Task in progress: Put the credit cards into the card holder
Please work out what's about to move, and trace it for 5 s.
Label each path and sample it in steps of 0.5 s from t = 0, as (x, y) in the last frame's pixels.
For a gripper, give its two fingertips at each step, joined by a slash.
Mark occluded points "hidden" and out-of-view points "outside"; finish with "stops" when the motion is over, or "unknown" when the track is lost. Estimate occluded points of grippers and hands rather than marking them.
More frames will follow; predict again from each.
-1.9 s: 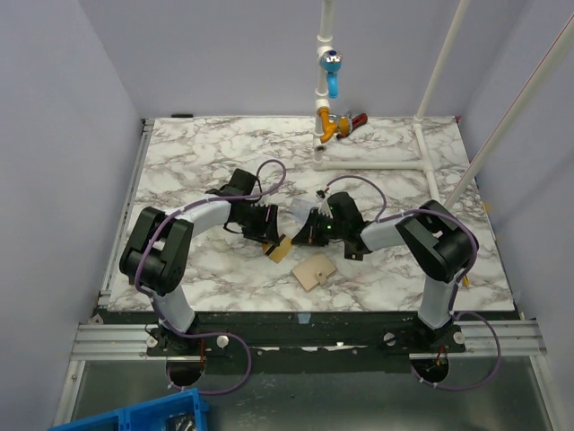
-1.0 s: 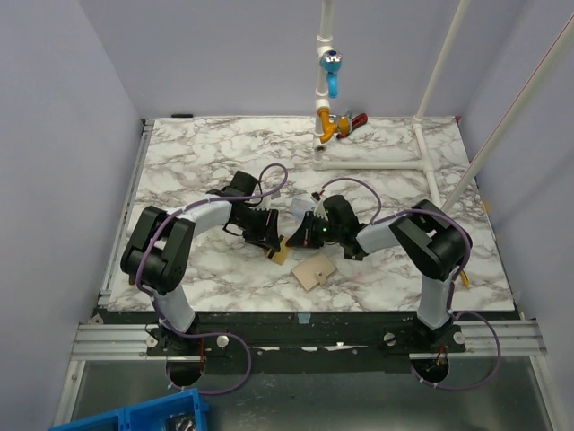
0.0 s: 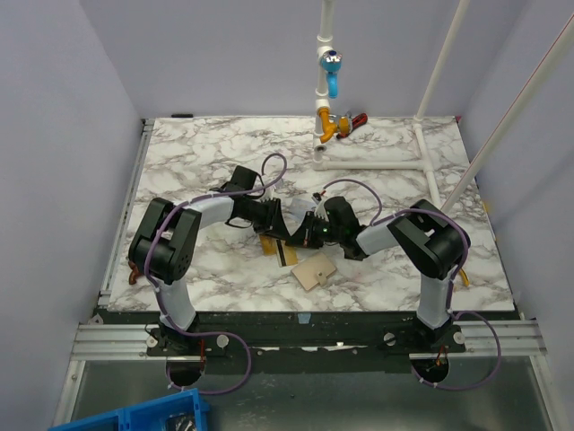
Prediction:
gold card with black stripe: (286, 252) (286, 252) (286, 252) (285, 252) (283, 250) (281, 247) (281, 246) (282, 245) (282, 244) (282, 244) (292, 220)
robot's left gripper: (287, 237)/(290, 237) (278, 242)/(282, 242) (275, 240)/(281, 241) (271, 240)/(279, 240) (271, 242)/(279, 243) (271, 243)/(279, 243) (272, 242)/(278, 242) (281, 242)/(285, 242) (281, 245)/(285, 246) (280, 247)/(280, 247) (291, 222)/(292, 222)
robot's right gripper: (288, 246)/(288, 246) (293, 250)/(293, 250) (298, 262)/(298, 262) (294, 260)/(294, 260) (289, 256)/(289, 256) (286, 255)/(286, 255) (285, 256)/(285, 256) (284, 257)/(284, 257) (284, 258)/(284, 258) (285, 257)/(285, 257) (303, 243)/(313, 246)

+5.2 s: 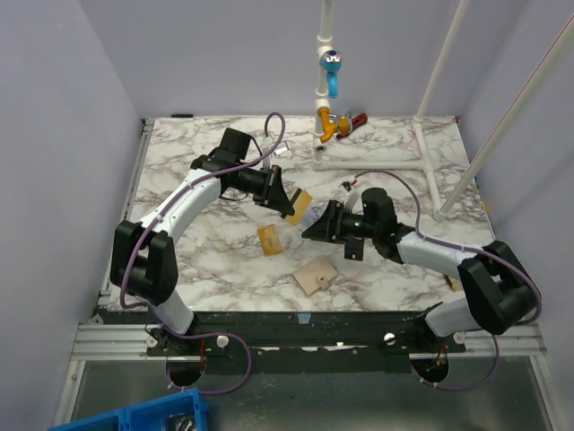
gold card with black stripe: (297, 206) (297, 203) (297, 204) (306, 220) (318, 242) (313, 269) (329, 279) (339, 286) (344, 294) stops
robot's left gripper: (295, 211)/(295, 211) (295, 207)/(295, 207) (295, 209)/(295, 209) (291, 212)/(296, 211) (273, 207)/(286, 216) (265, 212)/(280, 224) (264, 214)/(279, 227) (289, 232)/(303, 250) (308, 245)/(323, 271) (314, 255)/(330, 283) (318, 262)/(332, 290)
robot's right gripper: (303, 234)/(311, 236) (305, 207)/(309, 207) (300, 202)/(300, 202) (297, 202)/(297, 202) (319, 237)/(319, 237) (314, 265)/(314, 265) (331, 275)/(331, 275) (341, 281)/(341, 281) (347, 288)/(347, 288) stops

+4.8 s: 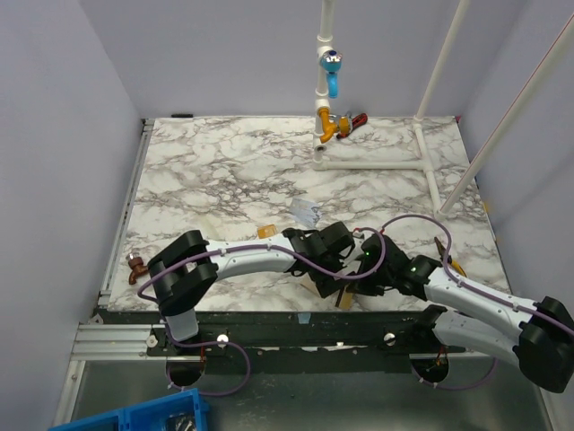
gold card with black stripe: (344, 295) (346, 295) (347, 295) (348, 293) (350, 291) (350, 290) (350, 289) stops
beige card holder: (321, 277) (321, 277) (321, 277) (322, 277) (324, 276) (324, 275) (325, 274) (325, 274) (326, 272) (328, 268) (328, 265)
robot's left gripper: (317, 263)/(331, 291) (318, 255)/(331, 284) (317, 256)/(329, 286) (324, 267)/(337, 296) (324, 259)/(336, 289) (322, 257)/(331, 278) (294, 250)/(310, 274) (303, 259)/(306, 291) (309, 248)/(311, 279) (315, 239)/(326, 266) (297, 235)/(311, 254)

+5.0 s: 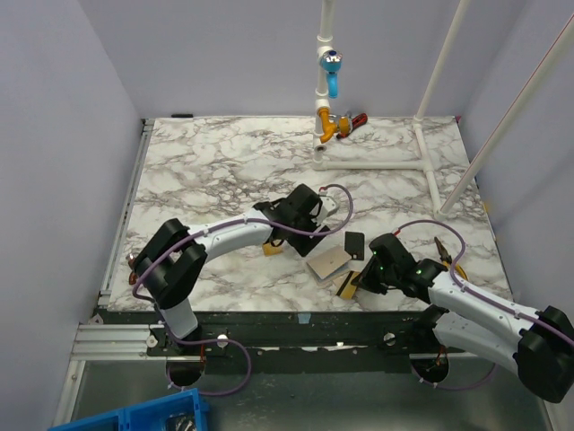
gold card with black stripe: (349, 285) (349, 285) (348, 285) (348, 284) (348, 284) (348, 284) (349, 283) (349, 279) (345, 271) (336, 270) (335, 297)
beige card holder: (328, 265) (329, 266) (332, 267) (335, 263) (336, 260) (335, 257) (328, 256) (319, 270) stops
robot's left gripper: (295, 232)/(311, 250) (306, 252)/(320, 277) (315, 252)/(327, 280) (311, 244)/(324, 269) (313, 237)/(328, 260) (322, 231)/(333, 246) (322, 241)/(322, 242) (310, 256)/(311, 257) stops
robot's right gripper: (355, 282)/(355, 282) (355, 283)/(355, 283) (355, 282)/(355, 282) (355, 280)/(355, 280) (355, 280)/(355, 280) (355, 281)/(355, 281) (354, 279)/(354, 279) (351, 274)/(351, 274) (347, 267)/(347, 267) (338, 265)/(338, 265) (336, 292)/(336, 292)

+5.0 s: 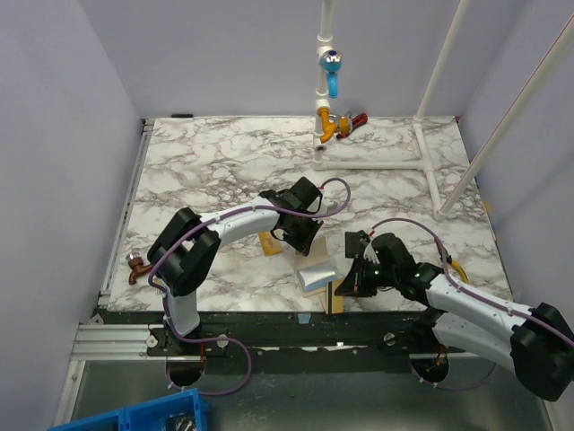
gold card with black stripe: (335, 297) (333, 295) (327, 286) (321, 277) (318, 270) (320, 274) (326, 285) (331, 300) (331, 303) (327, 299) (318, 285)
beige card holder: (317, 267) (317, 268) (317, 268) (317, 268) (317, 268) (316, 268) (316, 268) (315, 268) (315, 268) (310, 264) (295, 260)
robot's left gripper: (307, 253)/(308, 254) (308, 254)/(309, 255) (307, 254)/(316, 261) (306, 247)/(314, 252) (308, 250)/(314, 255) (306, 248)/(310, 251) (307, 252)/(307, 252) (305, 252)/(306, 253) (305, 252)/(305, 253) (301, 250)/(301, 251) (282, 247)/(283, 248)
robot's right gripper: (336, 292)/(336, 292) (334, 290)/(334, 290) (327, 280)/(327, 280) (322, 272)/(322, 272) (318, 265)/(318, 265) (322, 270)/(322, 270) (327, 282)/(327, 282) (332, 295)/(332, 295) (332, 297)/(332, 297) (329, 296)/(329, 296) (317, 280)/(317, 280)

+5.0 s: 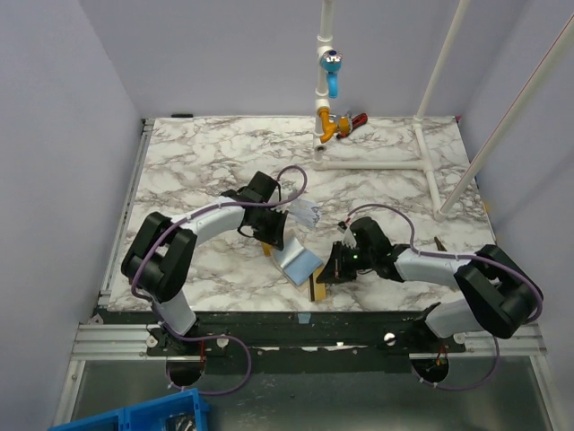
gold card with black stripe: (317, 285) (323, 287) (325, 260) (324, 274) (325, 274) (327, 276) (328, 276) (319, 275) (315, 284) (314, 288) (315, 289)
robot's right gripper: (318, 280)/(318, 280) (322, 282)/(322, 282) (325, 255)/(325, 255) (323, 268)/(323, 268) (323, 268)/(324, 268) (327, 270)/(327, 270) (328, 273)/(329, 273) (318, 275)/(318, 275) (313, 287)/(313, 287) stops

